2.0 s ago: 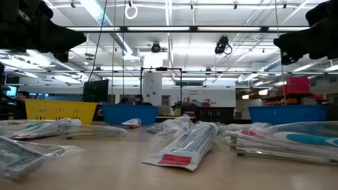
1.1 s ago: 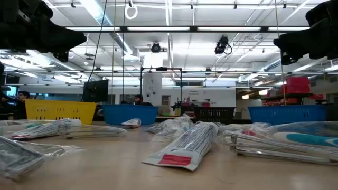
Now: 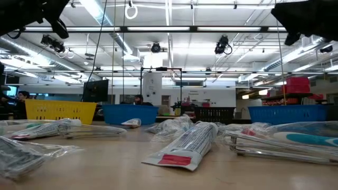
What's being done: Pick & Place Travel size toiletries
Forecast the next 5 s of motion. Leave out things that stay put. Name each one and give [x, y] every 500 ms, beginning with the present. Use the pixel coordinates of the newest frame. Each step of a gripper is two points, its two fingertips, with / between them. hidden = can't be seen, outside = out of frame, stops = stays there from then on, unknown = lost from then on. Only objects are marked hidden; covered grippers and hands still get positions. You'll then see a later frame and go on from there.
wrapped metal tongue cleaner: [91, 131] [91, 131] [91, 131] [91, 131] [92, 130] [94, 129] [97, 86] hidden hidden hidden hidden
white toothpaste tube: [46, 129] [46, 129] [46, 129] [45, 130] [41, 130] [40, 130] [43, 130] stops
robot's left gripper: outside outside [113, 35]/[111, 29] [111, 92]/[109, 86] [97, 123]/[93, 119] [87, 137]/[84, 138] [108, 85]/[108, 85] [71, 64]/[72, 65] [65, 105]/[66, 105] [63, 110]/[66, 111] [115, 61]/[116, 57]
robot's right gripper: [274, 6]/[271, 11] [262, 3]/[259, 8] [209, 40]/[208, 43] [184, 63]/[185, 66] [185, 69]/[186, 73] [188, 74]/[189, 79] stops

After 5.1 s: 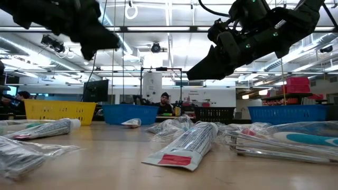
white toothpaste tube: [45, 129] [45, 129] [46, 130] [46, 129] [41, 128] [36, 129] [85, 105] [130, 89] hidden hidden hidden
robot's left gripper: [120, 45]/[119, 39] [116, 71]/[114, 66] [96, 108]/[93, 101] [79, 107]/[79, 105] [55, 123]/[66, 119] [58, 135]/[66, 134] [104, 109]/[108, 107] [149, 79]/[152, 80] [135, 106]/[138, 106] [136, 106]/[141, 107] [145, 77]/[148, 75]
robot's right gripper: [187, 74]/[188, 78] [187, 74]/[188, 78] [189, 78]/[190, 82] [190, 80]/[191, 84] [190, 80]/[191, 83] [189, 77]/[189, 80] [188, 77]/[189, 79] [188, 76]/[189, 79] [188, 76]/[189, 79] [186, 74]/[188, 75] [186, 75]/[187, 79]

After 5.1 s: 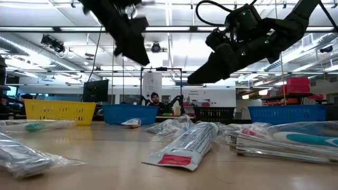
robot's left gripper: [146, 64]/[149, 62] [151, 49]/[153, 46] [143, 72]/[144, 69] [143, 72]/[144, 70] [143, 72]/[144, 70] [143, 72]/[144, 70] [144, 71]/[146, 69] [144, 71]/[145, 69] [144, 72]/[145, 69] [148, 64]/[149, 63] [158, 54]/[159, 52]
robot's right gripper: [189, 79]/[188, 83] [213, 83]/[199, 85] [228, 112]/[209, 112] [225, 141]/[211, 137] [219, 141]/[214, 140] [209, 95]/[207, 95] [206, 83]/[207, 83] [206, 108]/[207, 108] [202, 108]/[206, 107] [186, 90]/[191, 90] [174, 78]/[176, 79]

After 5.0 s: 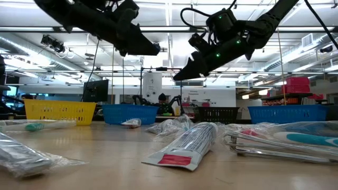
wrapped red toothbrush: [258, 131] [258, 131] [258, 131] [258, 131] [258, 131] [258, 131] [258, 131] [258, 131] [259, 132] [257, 131] [266, 114]
robot's left gripper: [158, 54]/[159, 52] [153, 66]/[155, 64] [157, 61]/[158, 59] [157, 60]/[159, 58] [160, 56]/[161, 53] [161, 52]/[162, 49] [161, 54]/[162, 51] [160, 55]/[161, 52] stops
robot's right gripper: [174, 78]/[176, 79] [171, 74]/[172, 75] [169, 65]/[169, 69] [187, 55]/[185, 61] [214, 44]/[205, 59] [223, 67]/[218, 74] [227, 91]/[224, 93] [248, 111]/[248, 110] [271, 128]/[258, 125] [273, 137]/[266, 135] [281, 105]/[275, 105]

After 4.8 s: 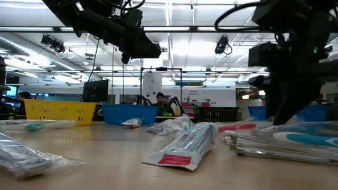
wrapped red toothbrush: [257, 126] [283, 91] [298, 89] [300, 103] [304, 106] stops
robot's left gripper: [159, 56]/[161, 53] [158, 58]/[160, 55] [158, 58]/[160, 55] [158, 58]/[160, 55] [158, 58]/[160, 55] [159, 58]/[160, 55] [160, 50]/[161, 47] [162, 36]/[162, 31] outside [127, 20]/[121, 3] [60, 105]/[8, 95]
robot's right gripper: [275, 125]/[269, 124] [301, 69]/[300, 69] [315, 84]/[316, 82] [305, 101]/[304, 99] [270, 88]/[271, 86] [209, 31]/[207, 42] [227, 66]/[223, 74] [222, 58]/[215, 64] [214, 87]/[212, 88] [210, 84]/[208, 84] [207, 77]/[205, 78]

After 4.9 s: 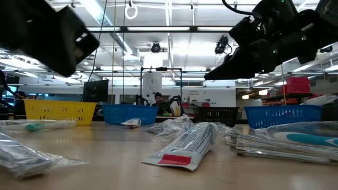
wrapped metal tongue cleaner: [23, 157] [21, 154] [30, 147] [60, 84] [56, 83] hidden hidden hidden hidden hidden hidden
small white toothpaste tube: [132, 123] [132, 123] [132, 123] [132, 123] [132, 123] [132, 123] [132, 123] [132, 123] [132, 123] [134, 123] [139, 121]
robot's left gripper: [65, 74]/[12, 45] [8, 149]/outside [17, 151]/outside [79, 70]/[76, 69] [49, 85]/[50, 86] [49, 107]/[50, 108] [63, 104]/[67, 107] [123, 69]/[128, 67] [139, 99]/[147, 97] [130, 126]/[142, 124] [135, 126]/[140, 126]
robot's right gripper: [207, 77]/[205, 78] [207, 76]/[205, 78] [207, 76]/[205, 78] [206, 73]/[204, 75] [206, 74]/[204, 76] [207, 73]/[205, 76] [207, 73]/[204, 76] [203, 64]/[202, 67] [209, 79]/[206, 81] [212, 86]/[209, 87] [212, 86]/[210, 88]

